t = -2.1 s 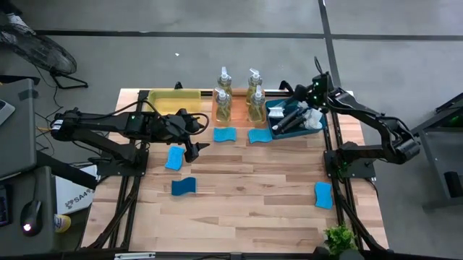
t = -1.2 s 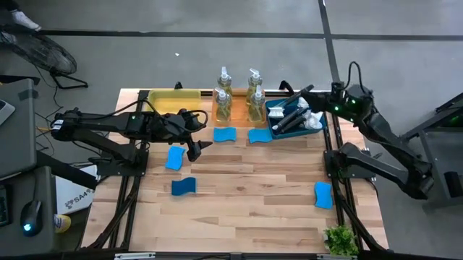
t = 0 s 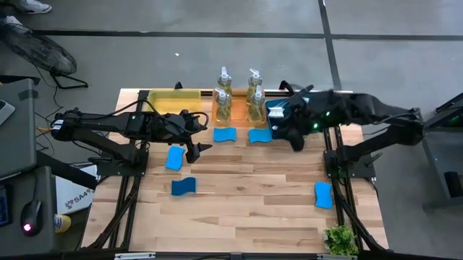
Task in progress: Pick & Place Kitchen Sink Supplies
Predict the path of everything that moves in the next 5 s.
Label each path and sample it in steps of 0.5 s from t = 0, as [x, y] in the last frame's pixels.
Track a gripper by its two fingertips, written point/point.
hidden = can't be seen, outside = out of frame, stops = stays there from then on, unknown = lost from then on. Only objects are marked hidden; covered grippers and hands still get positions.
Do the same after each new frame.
blue sponge: [323, 195] [323, 195] [323, 195] [323, 195] [323, 195] [323, 195] [323, 196] [321, 195] [296, 184] [278, 159] [276, 154]
robot's left gripper: [207, 129]/[212, 145] [208, 131]/[211, 148] [208, 135]/[211, 152] [208, 135]/[211, 152] [208, 135]/[210, 152] [208, 135]/[210, 152] [208, 135]/[210, 152] [208, 135]/[210, 152] [209, 135]/[211, 152] [227, 138]/[224, 157] [249, 142]/[242, 159]
robot's right gripper: [272, 134]/[275, 125] [272, 171]/[278, 163] [284, 197]/[294, 193] [296, 199]/[307, 197] [311, 196]/[323, 194] [313, 194]/[324, 193] [316, 193]/[322, 193] [316, 194]/[316, 194] [293, 187]/[293, 187] [271, 162]/[271, 162] [281, 155]/[281, 155]

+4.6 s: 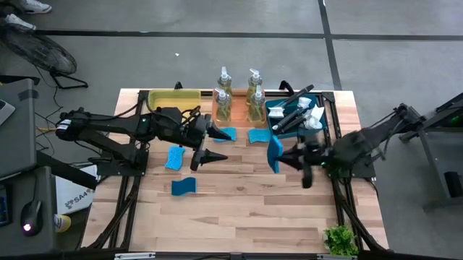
blue sponge: [275, 154] [276, 154] [264, 156] [259, 155] [257, 155] [255, 154] [250, 146] [211, 103] [179, 97] [177, 101] [185, 100]
robot's left gripper: [231, 139]/[227, 157] [253, 142]/[245, 158] [258, 143]/[251, 158] [258, 143]/[250, 158] [256, 147]/[253, 154] [255, 150]/[254, 150] [254, 143]/[254, 144] [213, 98]/[213, 98] [180, 94]/[180, 94] [177, 98]/[177, 98] [184, 95]/[184, 95]
robot's right gripper: [274, 158]/[274, 158] [281, 156]/[281, 156] [267, 160]/[267, 160] [259, 156]/[259, 156] [259, 156]/[259, 156] [259, 155]/[258, 155] [267, 155]/[260, 148] [274, 142]/[269, 133] [270, 137]/[267, 129] [268, 133]/[267, 125] [267, 126]/[267, 119]

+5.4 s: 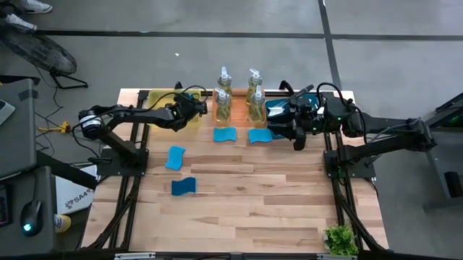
robot's left gripper: [190, 100]/[190, 100] [193, 104]/[193, 104] [193, 106]/[197, 107] [193, 106]/[200, 107] [196, 100]/[203, 100] [195, 94]/[202, 96] [204, 104]/[210, 109] [209, 116]/[214, 122] [209, 126]/[212, 133] stops
robot's right gripper: [267, 126]/[267, 119] [267, 126]/[267, 119] [267, 127]/[267, 120] [267, 127]/[267, 121] [267, 127]/[267, 121] [267, 129]/[267, 122] [264, 142]/[264, 135] [256, 157]/[257, 149] [259, 158]/[260, 150] [257, 148]/[258, 140] [257, 142]/[259, 135]

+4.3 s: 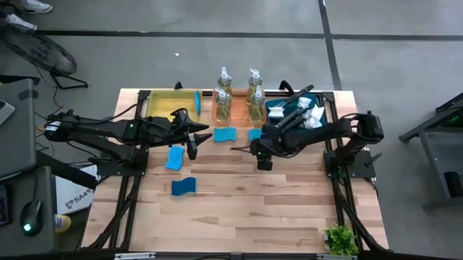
blue sponge: [260, 135] [260, 135] [260, 135] [258, 137] [251, 147] [243, 157] [235, 164] [229, 157] [225, 152] [220, 149] [218, 146]
robot's left gripper: [209, 127]/[212, 134] [209, 127]/[212, 134] [209, 127]/[212, 134] [209, 127]/[212, 134] [209, 127]/[212, 134] [209, 127]/[212, 134] [210, 130]/[213, 138] [215, 139]/[214, 148] [215, 141]/[212, 151] stops
robot's right gripper: [258, 151]/[259, 143] [257, 143]/[259, 136] [257, 144]/[258, 136] [258, 145]/[259, 138] [259, 146]/[259, 143] [254, 158]/[254, 158] [236, 167]/[236, 167] [235, 158]/[235, 158] [232, 156]/[232, 156] [226, 152]/[226, 152] [224, 150]/[224, 150]

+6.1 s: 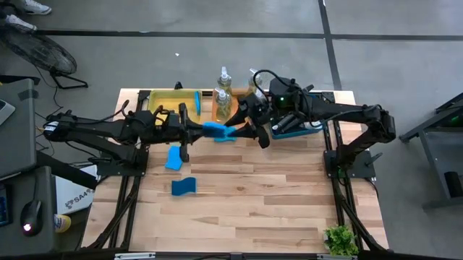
blue sponge: [216, 131] [194, 111] [183, 104] [184, 104] [186, 104] [187, 103] [190, 103] stops
robot's left gripper: [213, 128]/[213, 128] [193, 105]/[193, 105] [179, 99]/[180, 99] [180, 100]/[181, 100] [184, 100]/[184, 100] [186, 98]/[186, 98] [187, 98]/[188, 98] [186, 97]/[193, 95] [190, 91]/[197, 89] [193, 90]/[198, 91] [196, 100]/[200, 105]
robot's right gripper: [229, 136]/[225, 128] [236, 133]/[234, 124] [237, 131]/[236, 123] [236, 130]/[236, 122] [236, 128]/[236, 120] [236, 128]/[236, 120] [237, 130]/[237, 122] [237, 130]/[237, 122] [238, 131]/[238, 123] [240, 137]/[240, 128] [240, 155]/[240, 147]

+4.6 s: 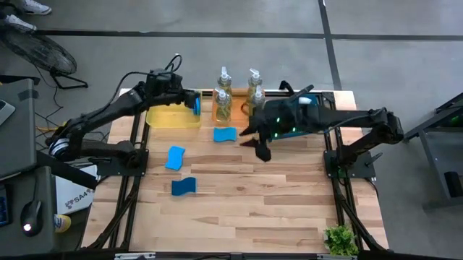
blue sponge: [224, 134] [224, 134] [224, 134] [224, 134] [224, 134] [224, 134] [225, 135] [224, 143] [225, 142] [229, 145] [238, 149]
robot's left gripper: [194, 91]/[199, 94] [197, 103]/[200, 108] [200, 112]/[202, 118] [199, 113]/[202, 119] [199, 114]/[201, 120] [199, 114]/[201, 120] [199, 114]/[201, 120] [198, 115]/[201, 120] [198, 115]/[201, 120] [203, 118]/[204, 124] [223, 126]/[220, 135]
robot's right gripper: [240, 143]/[240, 134] [242, 156]/[242, 147] [236, 155]/[236, 147] [233, 145]/[234, 138] [233, 142]/[235, 135] [232, 144]/[234, 137] [233, 145]/[234, 142] [233, 150]/[233, 150] [235, 147]/[235, 147] [235, 148]/[235, 148] [246, 158]/[246, 158]

